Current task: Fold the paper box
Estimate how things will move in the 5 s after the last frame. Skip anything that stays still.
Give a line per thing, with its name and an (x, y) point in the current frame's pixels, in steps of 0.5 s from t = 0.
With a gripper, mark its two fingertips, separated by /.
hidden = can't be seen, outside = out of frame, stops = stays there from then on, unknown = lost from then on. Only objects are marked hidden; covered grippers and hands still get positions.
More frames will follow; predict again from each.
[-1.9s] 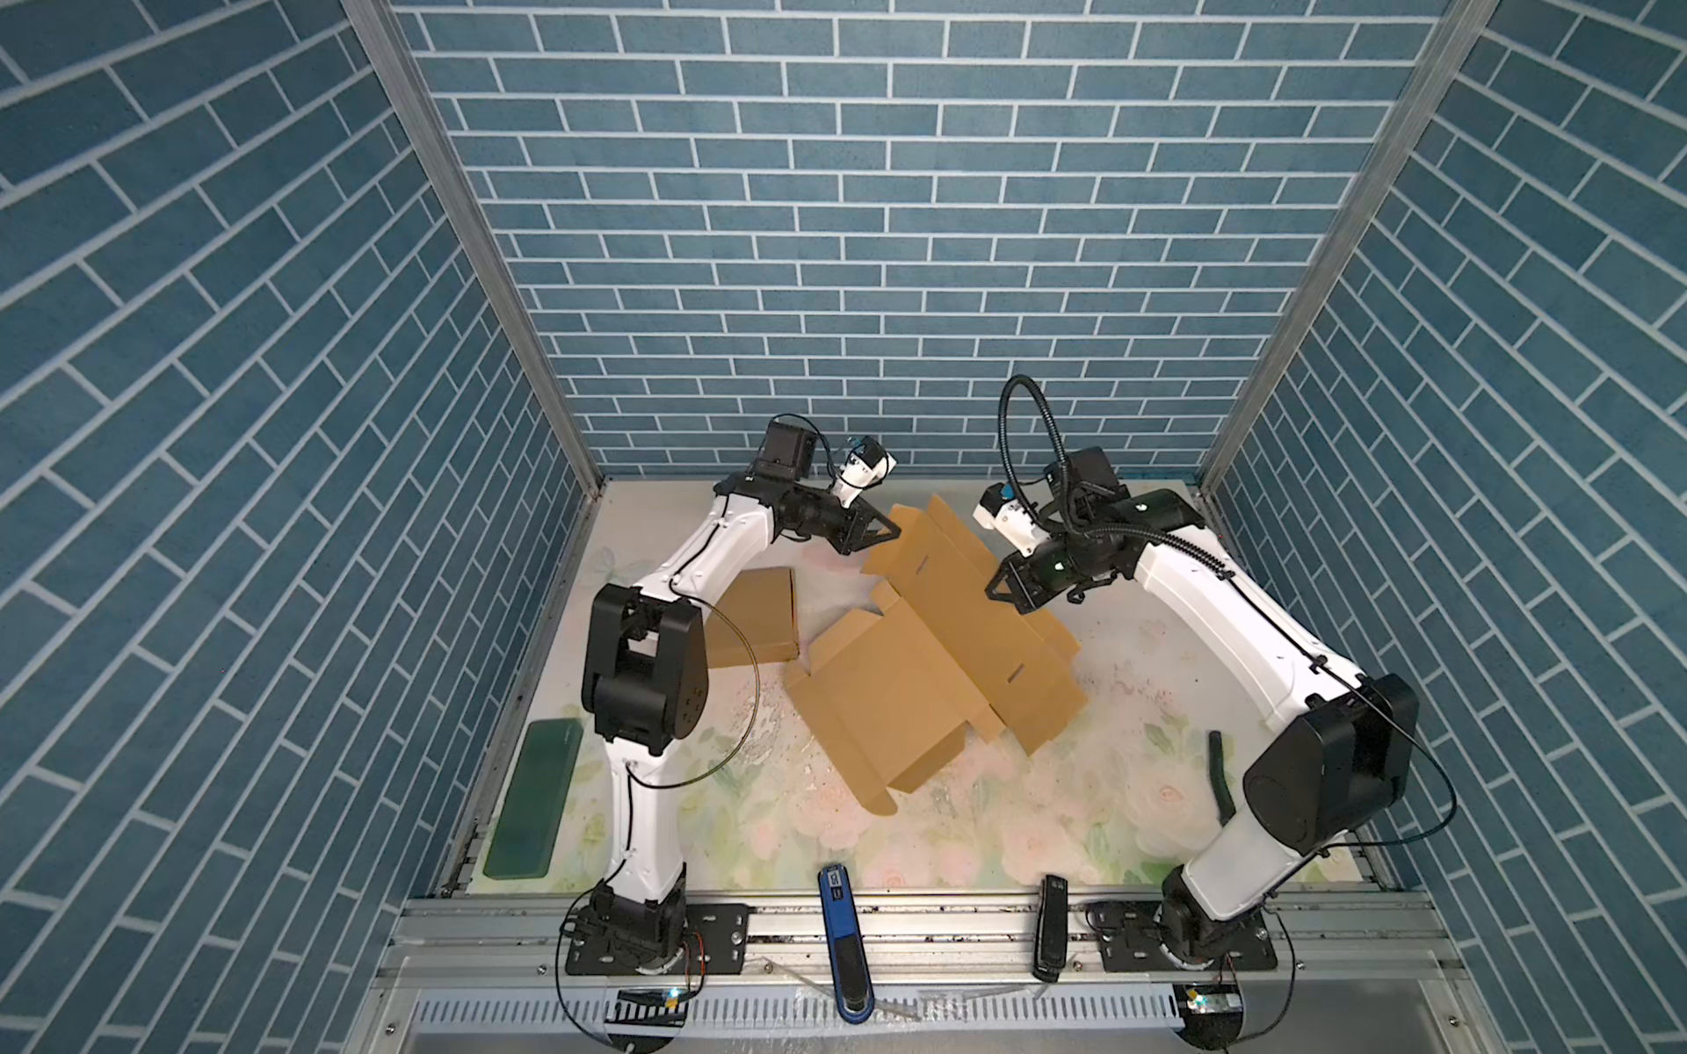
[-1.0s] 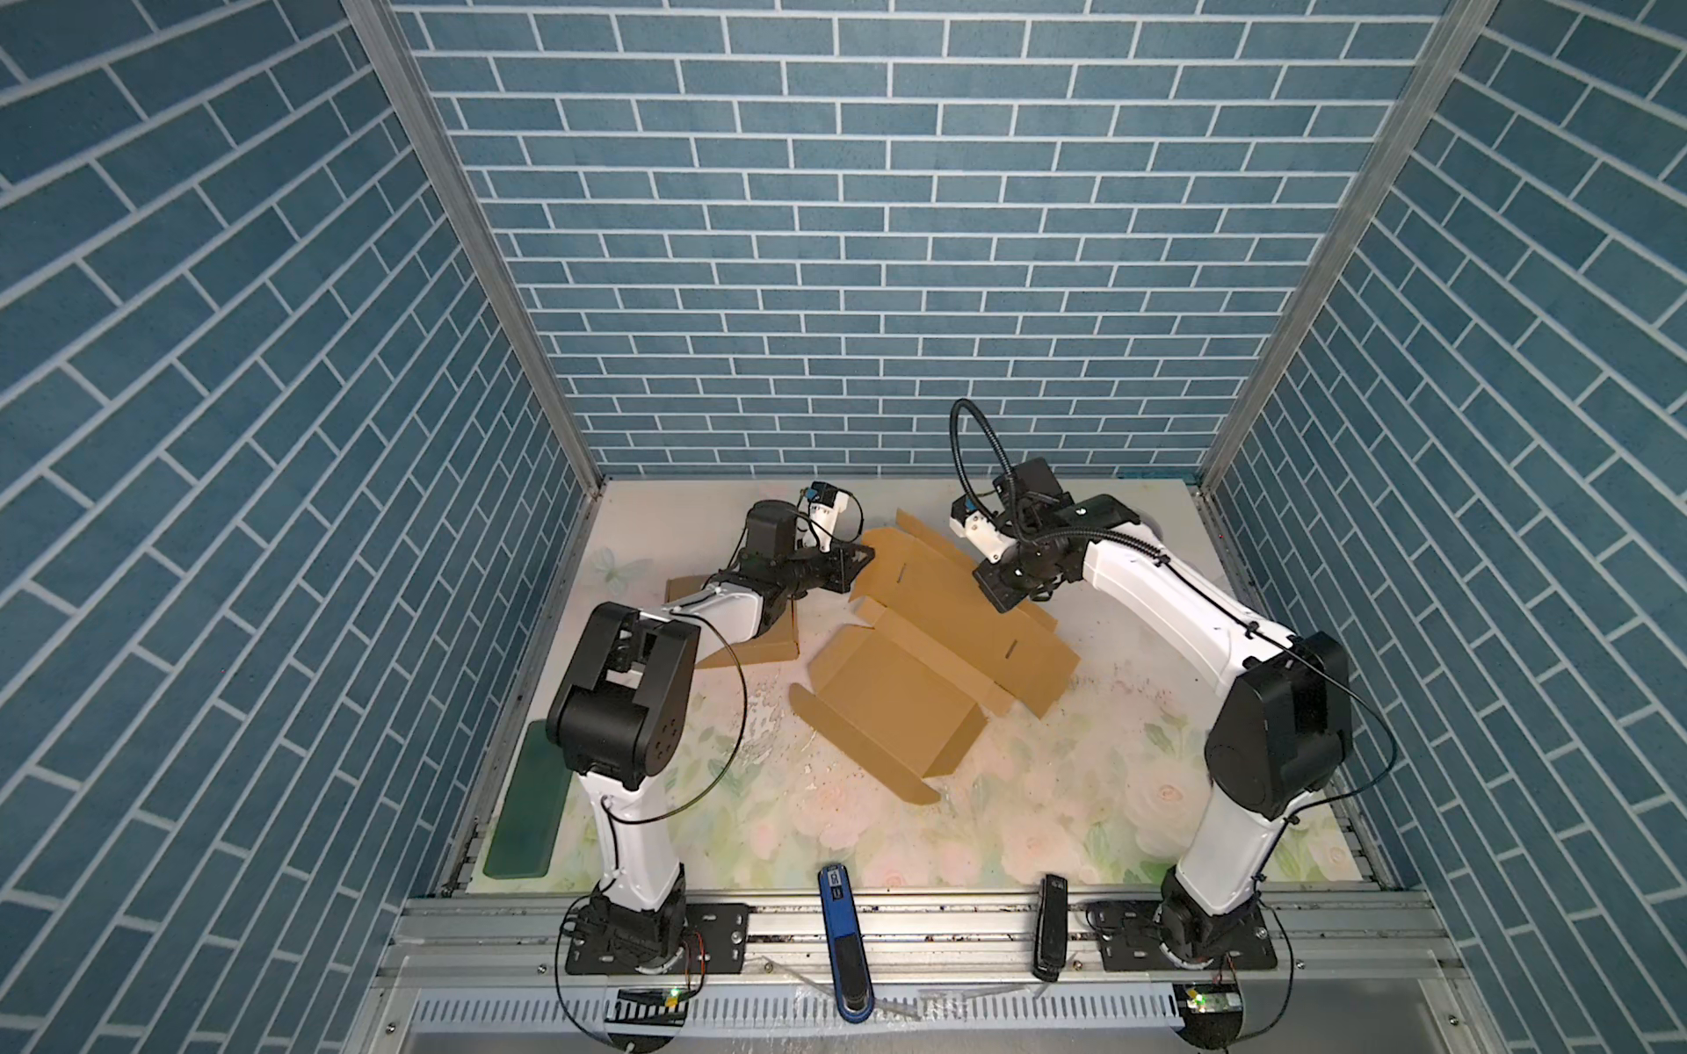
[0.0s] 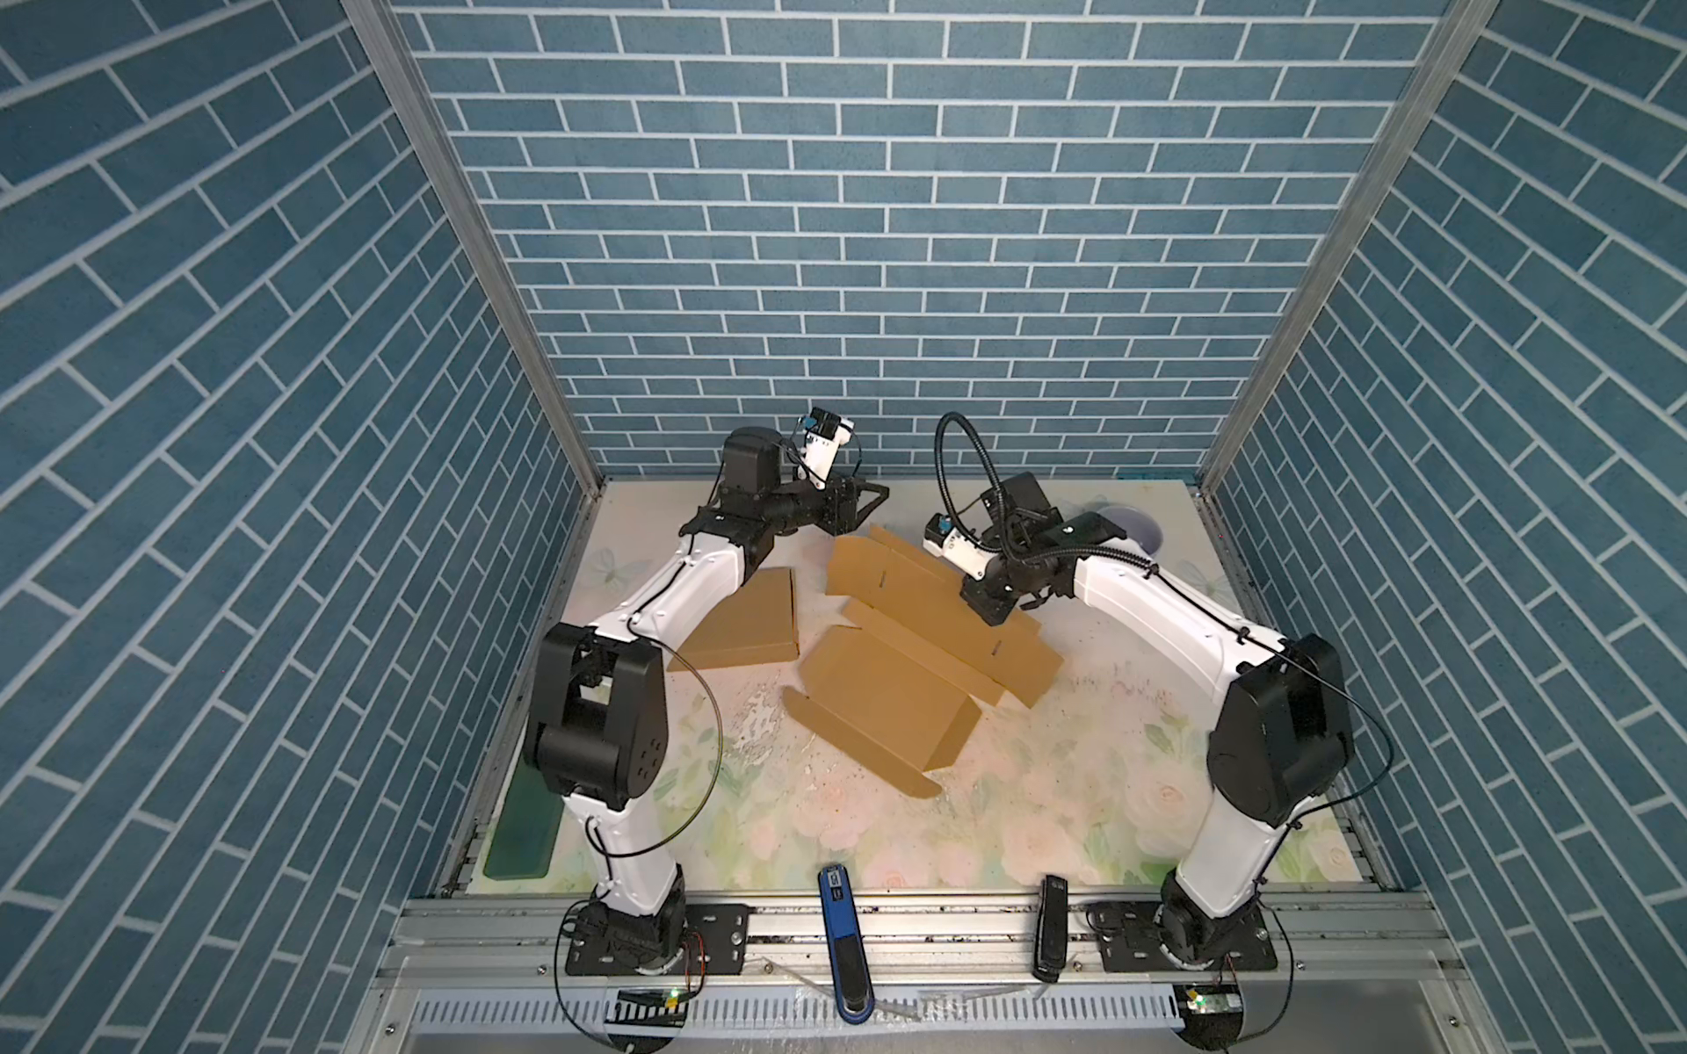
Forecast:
robot's left gripper: (865, 480)/(886, 491) (874, 516)/(892, 527) (881, 553)/(898, 561) (905, 567)/(921, 573) (914, 567)/(932, 572) (865, 584)/(890, 591) (846, 616)/(873, 622) (853, 612)/(880, 616) (858, 604)/(881, 607) (862, 603)/(883, 606) (885, 609)/(904, 612)

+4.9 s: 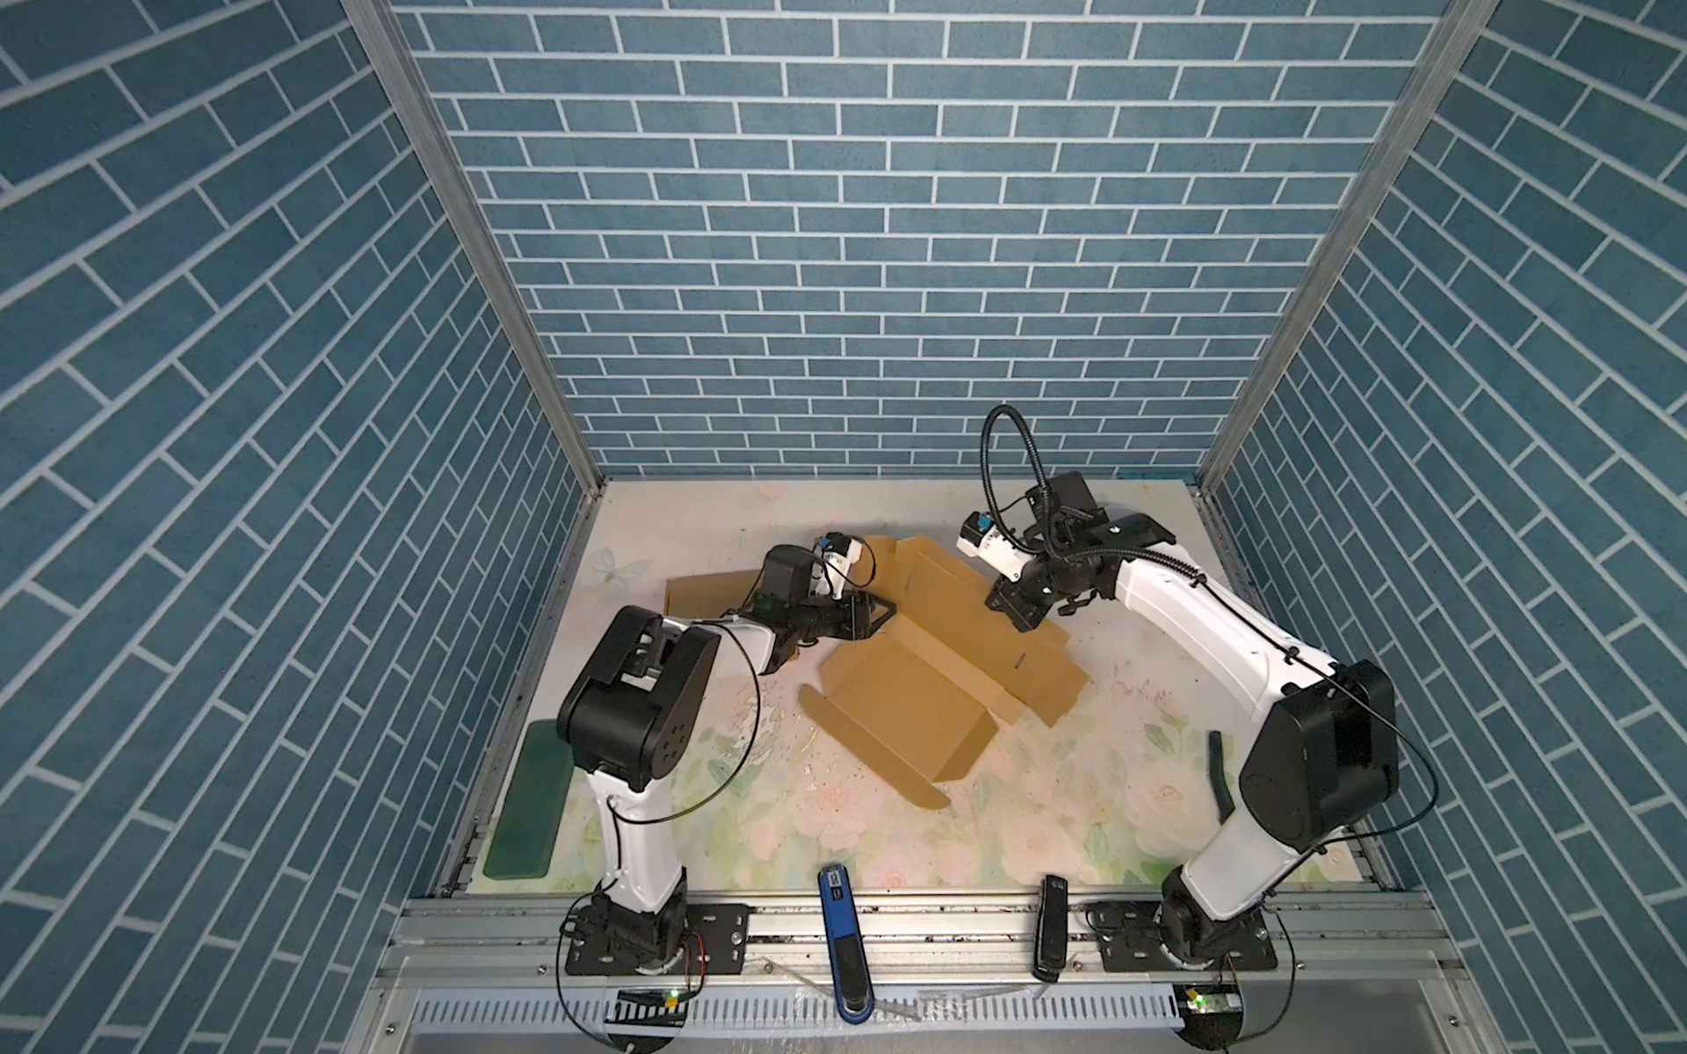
unfolded brown cardboard box: (941, 667) (941, 651) (942, 656) (943, 661) (944, 664) (944, 667) (943, 674) (938, 667) (944, 635) stops
robot's left gripper: (877, 607)/(896, 609) (906, 628)/(925, 629) (860, 579)/(885, 586) (839, 575)/(866, 584) (865, 554)/(886, 563) (887, 577)/(889, 579) (891, 593)/(892, 593) (872, 596)/(872, 596) stops
robot's right gripper: (988, 604)/(989, 603) (986, 594)/(987, 593) (991, 598)/(992, 597) (991, 600)/(992, 599) (991, 600)/(991, 599) (989, 601)/(990, 601) (985, 607)/(986, 606) (974, 605)/(989, 586) (984, 525)/(1020, 514) (954, 528)/(982, 553) (957, 514)/(971, 548)

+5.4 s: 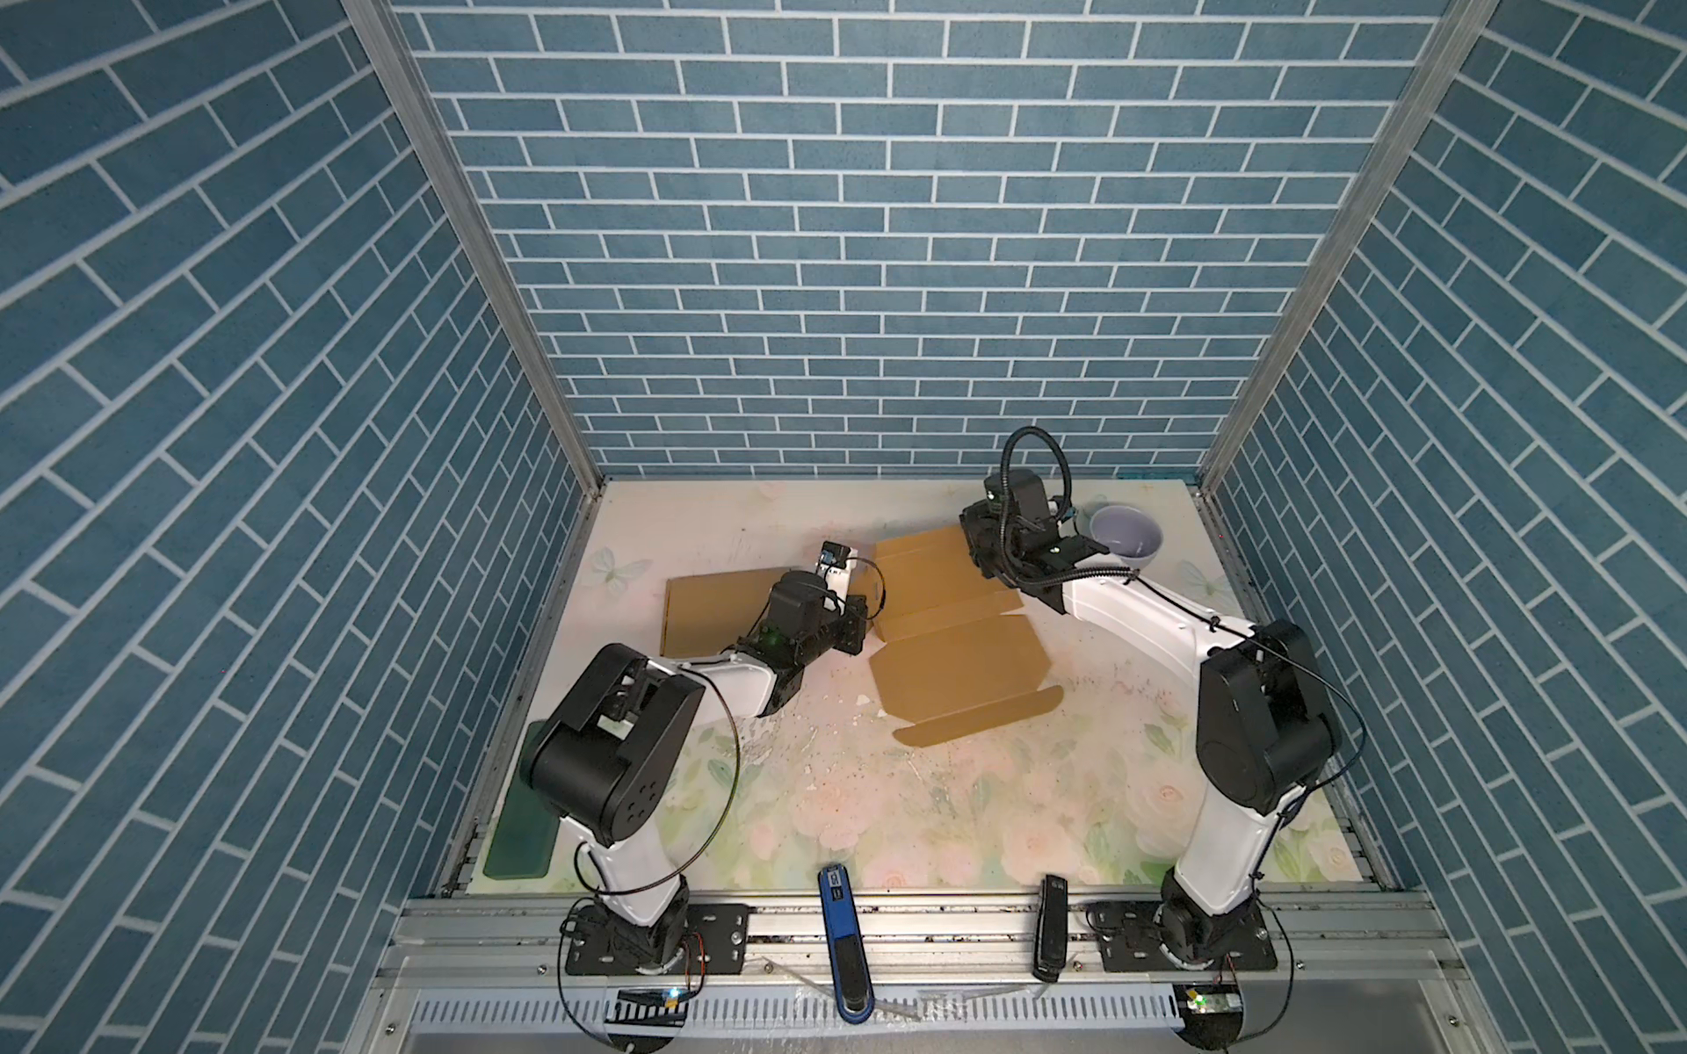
unfolded brown cardboard box: (952, 630) (954, 630) (959, 632) (959, 636) (959, 638) (959, 638) (964, 640) (971, 642) (979, 653) (983, 667) (986, 668)
robot's left gripper: (863, 599)/(864, 599) (864, 599)/(865, 600) (864, 598)/(865, 598) (860, 591)/(877, 595) (838, 596)/(862, 603) (807, 600)/(826, 605) (859, 620)/(875, 628) (867, 625)/(886, 636) stops
robot's right gripper: (967, 511)/(973, 530) (964, 516)/(968, 533) (961, 537)/(962, 539) (967, 544)/(967, 545) (968, 547)/(968, 548) (969, 548)/(969, 549) (968, 549)/(969, 550) (968, 550)/(968, 551) (962, 548)/(962, 549) (958, 555)/(958, 556) (960, 564)/(960, 565)

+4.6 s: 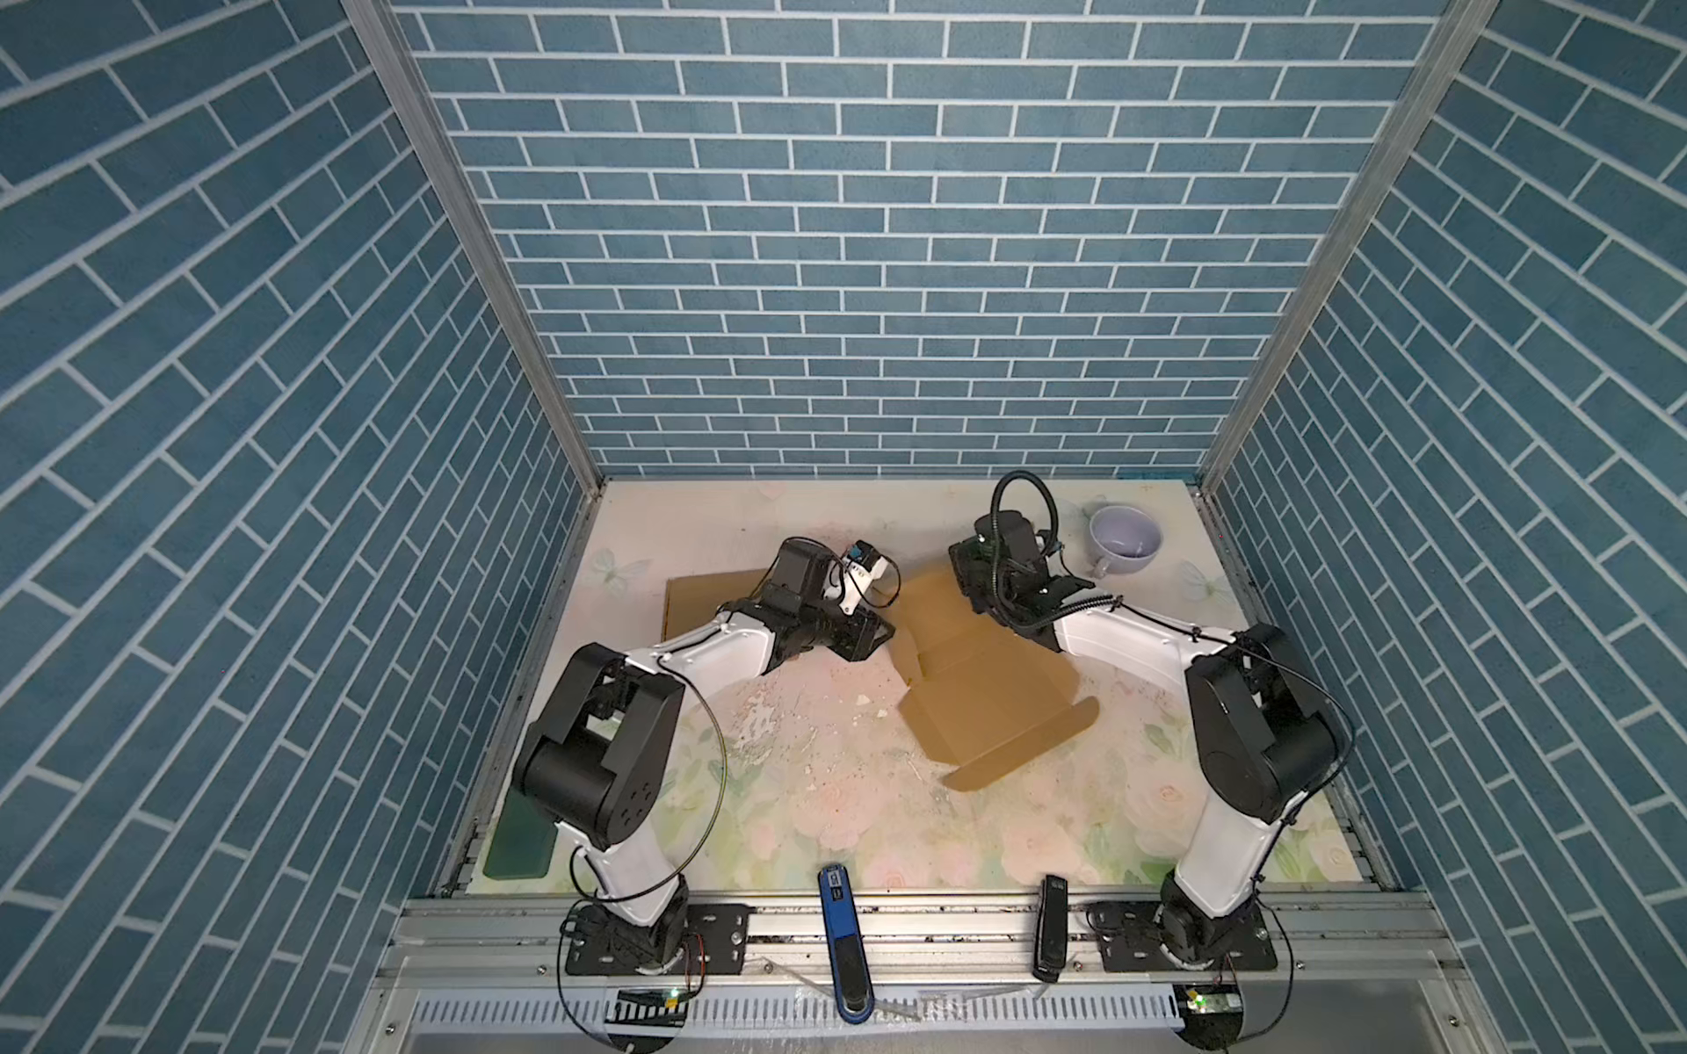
unfolded brown cardboard box: (983, 669) (987, 667) (988, 646) (986, 656) (988, 659) (988, 661) (988, 659) (981, 659) (972, 665) (952, 672) (936, 675)
robot's left gripper: (871, 618)/(893, 631) (873, 629)/(895, 641) (869, 627)/(893, 640) (870, 644)/(896, 655) (887, 651)/(915, 660) (896, 651)/(925, 660) (898, 648)/(929, 655) (891, 633)/(913, 634) (887, 628)/(889, 628) (872, 615)/(874, 615) (859, 621)/(861, 621)
robot's right gripper: (957, 554)/(958, 555) (964, 565)/(964, 566) (959, 553)/(959, 554) (961, 567)/(961, 567) (966, 571)/(966, 572) (970, 573)/(970, 574) (976, 574)/(976, 574) (981, 579)/(982, 580) (978, 581)/(978, 582) (977, 584)/(984, 599) (965, 581)/(970, 587)

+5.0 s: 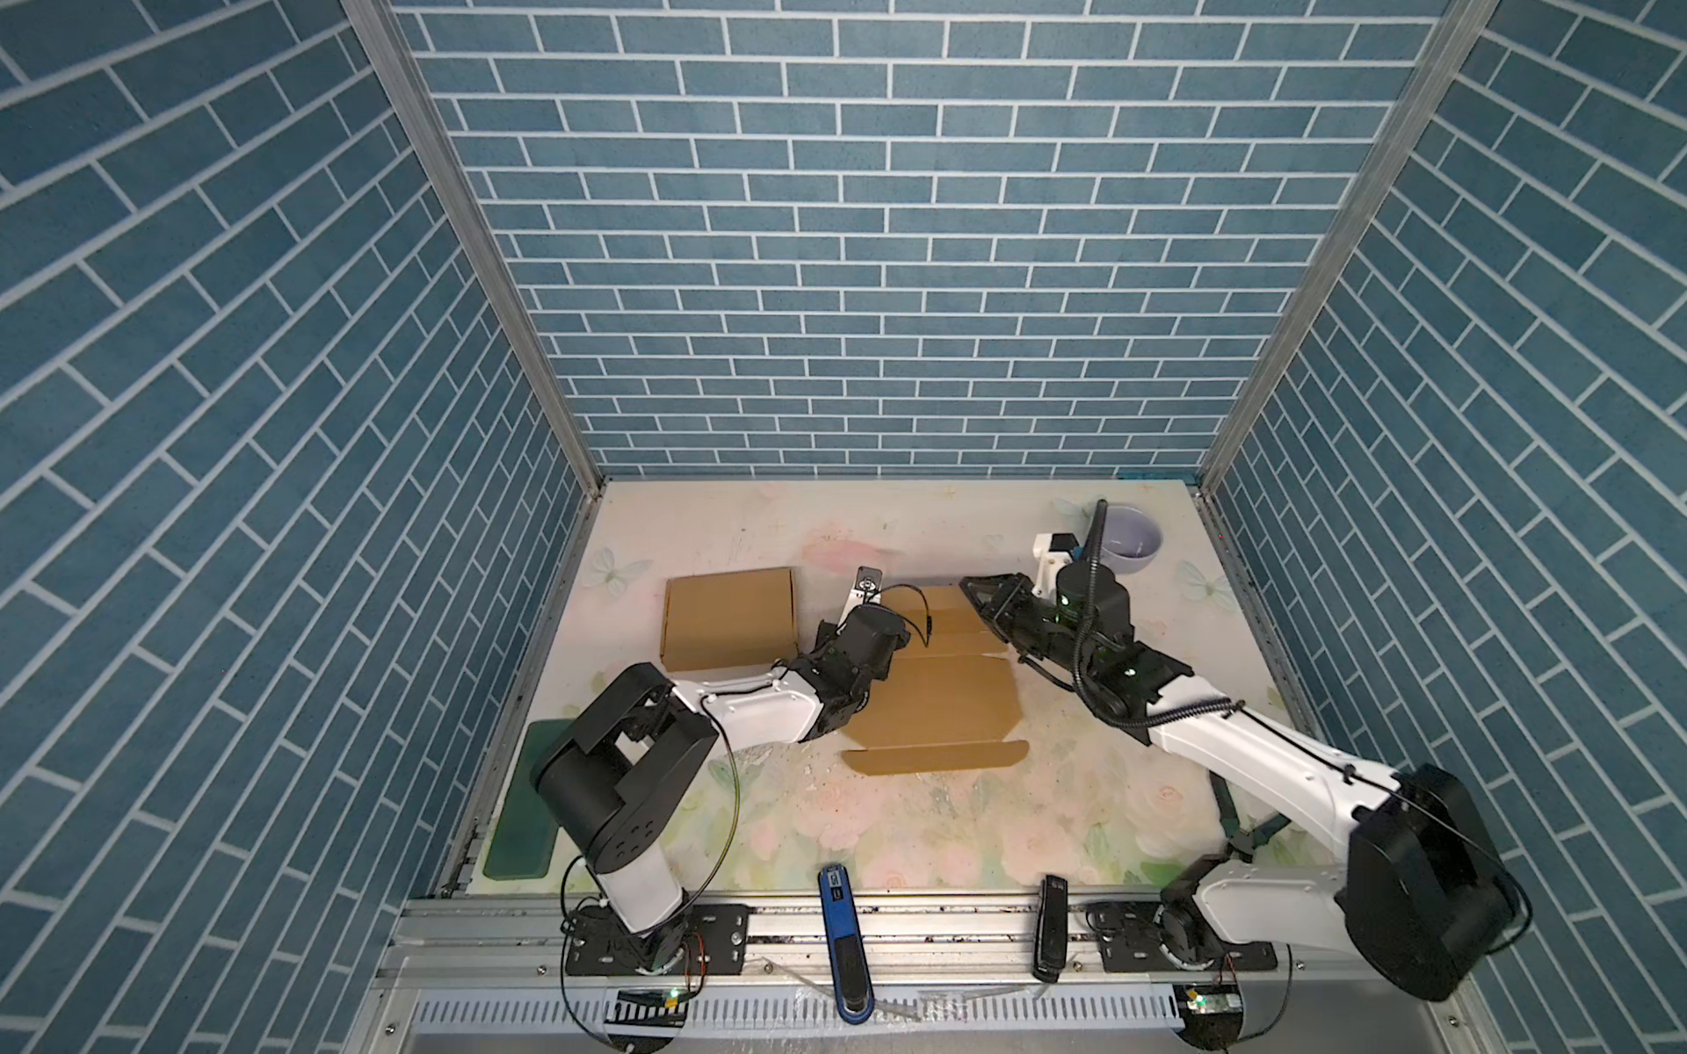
robot's right gripper: (965, 581)/(970, 587) (920, 575)/(921, 576) (918, 573)/(919, 574) (917, 567)/(921, 572) (981, 525)/(1000, 533) (975, 578)/(999, 585) (972, 594)/(1000, 601) (959, 583)/(978, 589) (955, 569)/(968, 576) (993, 562)/(1022, 573) (989, 636)/(1019, 642)

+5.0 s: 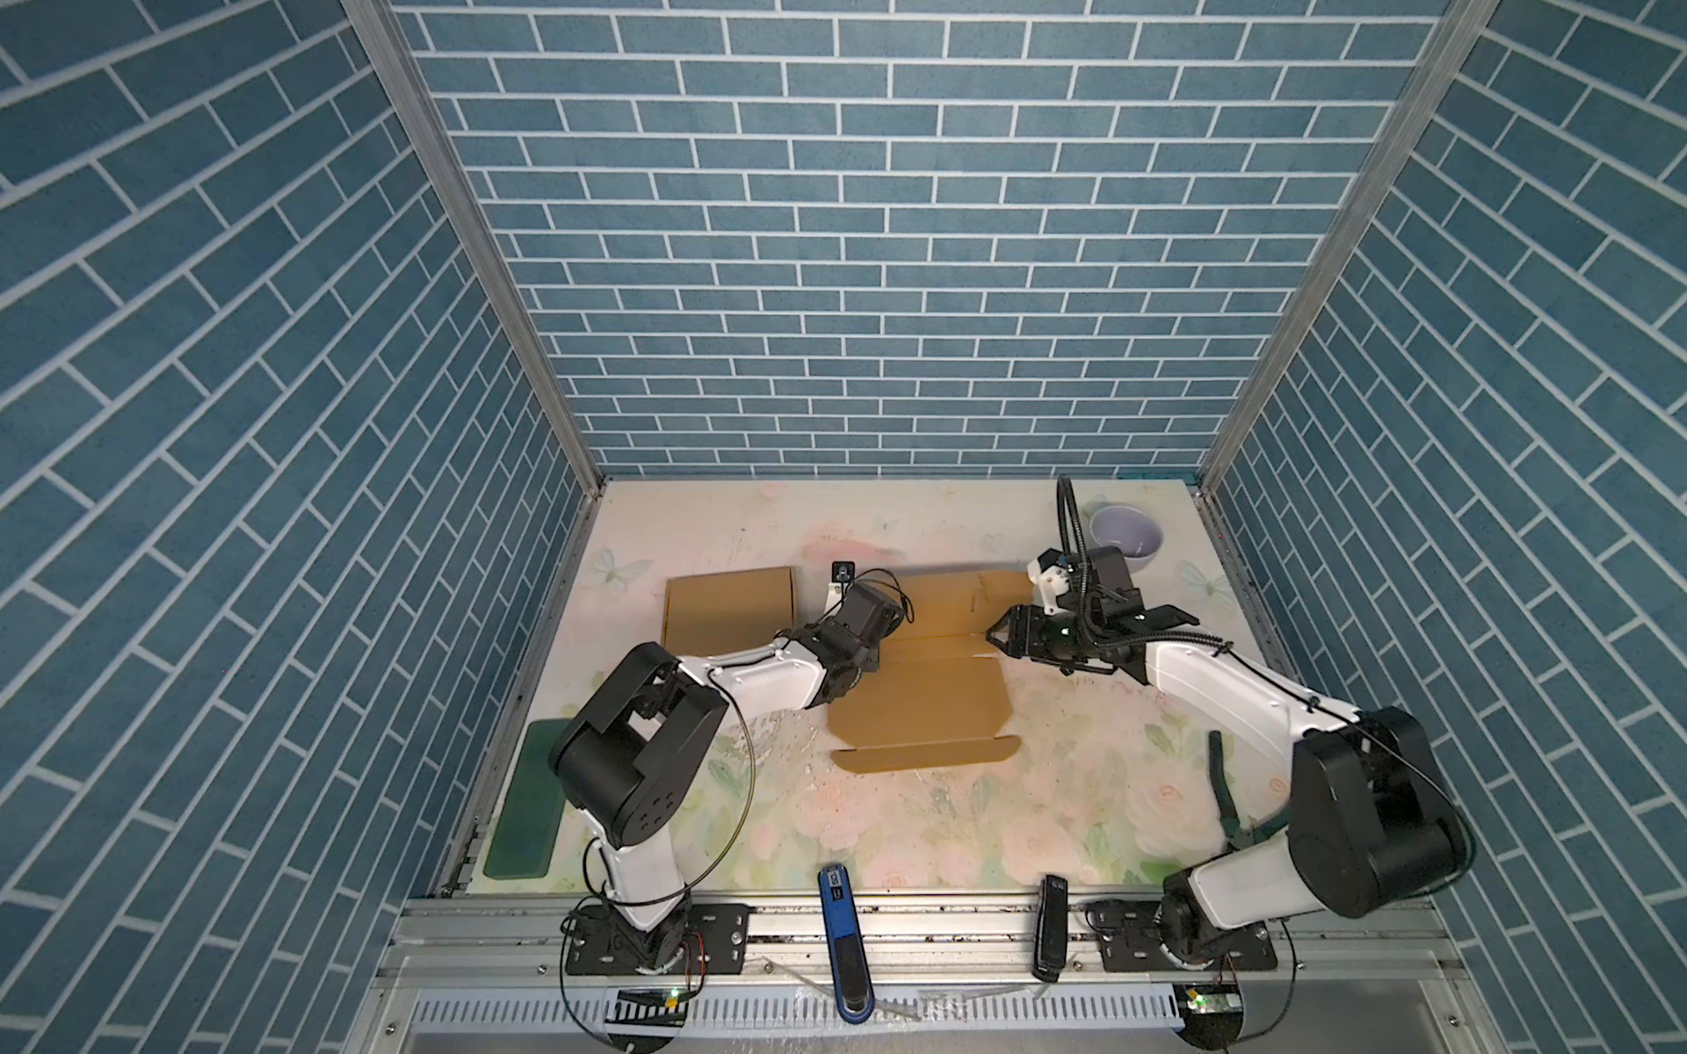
robot's right gripper: (989, 635)/(1019, 642) (975, 644)/(1007, 647) (965, 640)/(994, 644) (962, 621)/(989, 618) (945, 630)/(969, 624) (941, 640)/(965, 634) (1002, 624)/(1035, 616) (1017, 597)/(1051, 592) (1002, 582)/(1018, 577) (1006, 582)/(1007, 581) (988, 590)/(989, 589)

